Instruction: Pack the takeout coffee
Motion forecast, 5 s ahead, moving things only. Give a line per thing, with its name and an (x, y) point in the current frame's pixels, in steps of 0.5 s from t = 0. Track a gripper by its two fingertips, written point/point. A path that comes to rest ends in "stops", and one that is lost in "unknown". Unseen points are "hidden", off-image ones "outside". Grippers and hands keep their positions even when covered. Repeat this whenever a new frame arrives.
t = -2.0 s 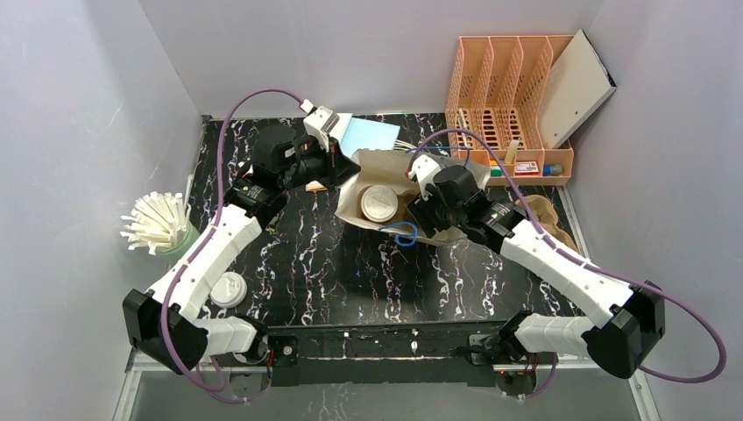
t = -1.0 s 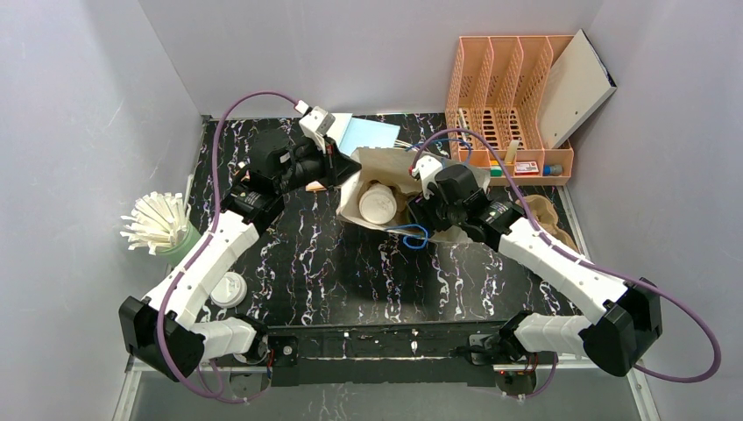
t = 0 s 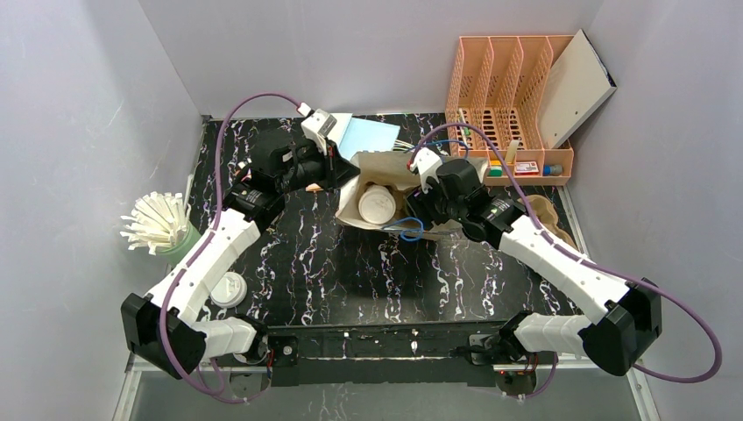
checkered paper bag: (404, 195) (404, 197) (402, 198) (397, 206) (392, 213) stops
robot's left gripper: (360, 169)/(361, 170) (359, 171)/(360, 171) (358, 171)/(359, 172) (358, 171)/(359, 172) (353, 171)/(355, 172) (355, 166)/(356, 167) (355, 167)/(356, 167) (354, 168)/(356, 169) (354, 168)/(355, 169) (350, 166)/(356, 169) (323, 147)/(355, 154)
robot's right gripper: (416, 213)/(437, 195) (416, 212)/(436, 194) (413, 218)/(433, 200) (409, 225)/(428, 208) (408, 236)/(426, 218) stops

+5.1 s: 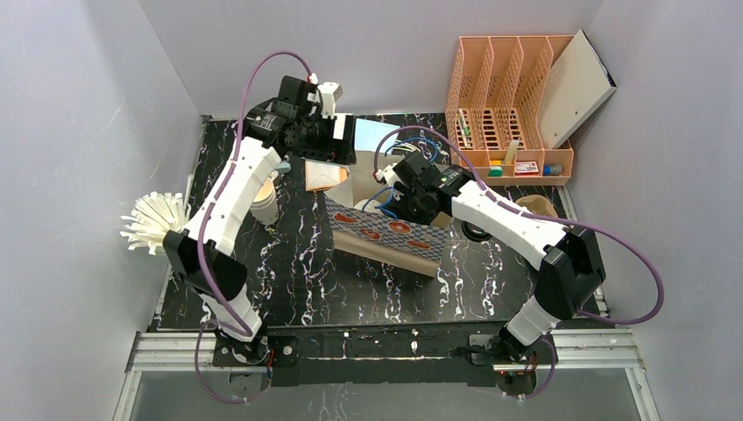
robot's left gripper: (323, 156)/(357, 161) (329, 177)/(364, 181) (333, 184)/(336, 185) (334, 175)/(336, 175) (336, 175)/(338, 176) (338, 175)/(339, 176) (338, 174)/(340, 175) (336, 177)/(338, 177) stops
robot's right gripper: (404, 236)/(422, 218) (404, 236)/(422, 218) (404, 236)/(422, 218) (405, 239)/(424, 222) (404, 238)/(422, 221) (404, 237)/(422, 221) (400, 235)/(424, 214) (391, 216)/(418, 196) (407, 173)/(441, 166) (454, 196)/(481, 202) (455, 187)/(460, 188)

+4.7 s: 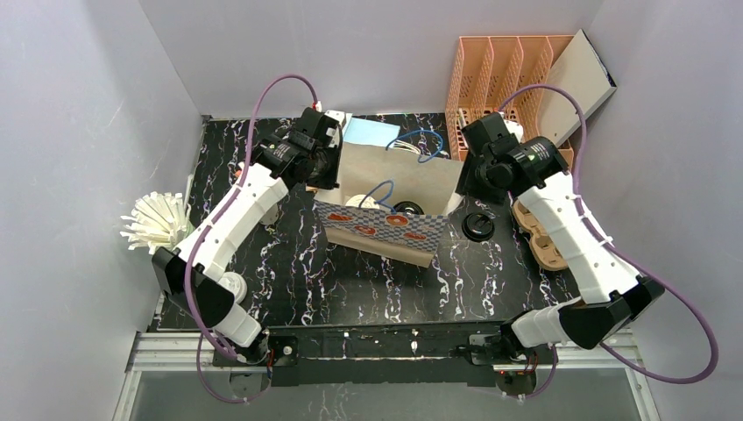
checkered paper bag: (387, 205) (385, 198) (387, 193) (388, 183) stops
white-lidded coffee cup: (362, 210) (358, 205) (355, 199) (355, 192) (364, 192) stops
black-lidded coffee cup: (406, 215) (404, 211) (401, 206) (401, 197) (409, 196) (408, 190) stops
robot's left gripper: (331, 182)/(332, 182) (329, 178)/(331, 178) (319, 176)/(321, 176) (322, 170)/(324, 170) (340, 165)/(342, 165) (333, 158)/(353, 159) (260, 137)/(283, 131) (235, 167)/(265, 154) (198, 163)/(222, 152) (165, 184)/(181, 173) (172, 197)/(180, 190)
robot's right gripper: (462, 193)/(481, 198) (452, 184)/(452, 184) (458, 193)/(458, 193) (452, 186)/(452, 186) (453, 183)/(453, 183) (433, 171)/(464, 171) (431, 141)/(467, 138) (406, 121)/(437, 125) (419, 136)/(448, 141) (418, 137)/(443, 140) (417, 136)/(441, 138)

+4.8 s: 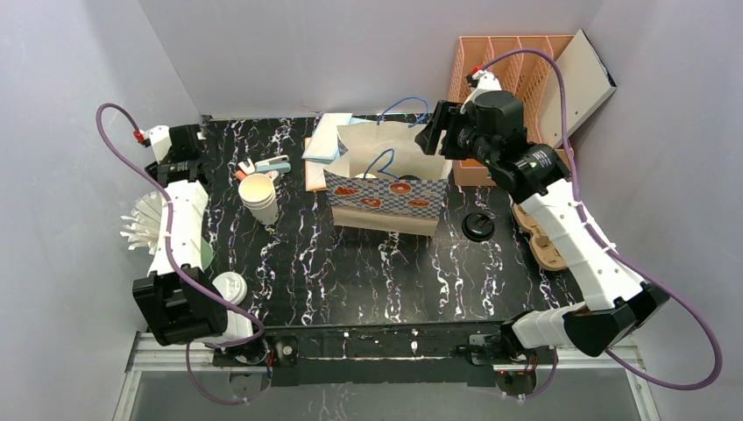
white wrapped straws: hidden hidden hidden hidden hidden (158, 124) (211, 95) (298, 83) (362, 105) (391, 133) (399, 156)
robot's left gripper: (169, 197)/(183, 188) (169, 193)/(171, 192) (163, 199)/(178, 187) (173, 204)/(178, 200) (157, 185)/(158, 184) (130, 128)/(132, 126) (176, 64)/(177, 63) (242, 48)/(242, 47) (332, 80)/(333, 79) (377, 100)/(378, 100) (365, 111)/(388, 106)
robot's right gripper: (417, 137)/(442, 139) (416, 141)/(440, 143) (415, 141)/(440, 142) (415, 141)/(439, 142) (421, 141)/(444, 141) (426, 139)/(450, 140) (430, 135)/(455, 135) (435, 133)/(459, 134) (440, 133)/(465, 133) (442, 133)/(468, 133) (443, 132)/(473, 133)

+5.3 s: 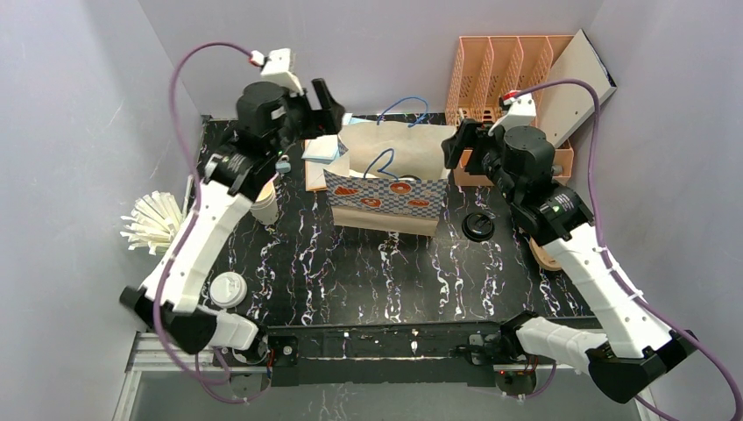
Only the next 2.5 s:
robot's left gripper: (311, 111)/(344, 108) (262, 179)/(302, 177) (272, 214)/(309, 211) (273, 228)/(306, 218) (250, 227)/(283, 216) (249, 227)/(282, 221)
robot's right gripper: (445, 141)/(478, 142) (458, 183)/(492, 185) (462, 206)/(494, 210) (464, 201)/(495, 205) (477, 207)/(506, 210) (478, 212)/(502, 211)

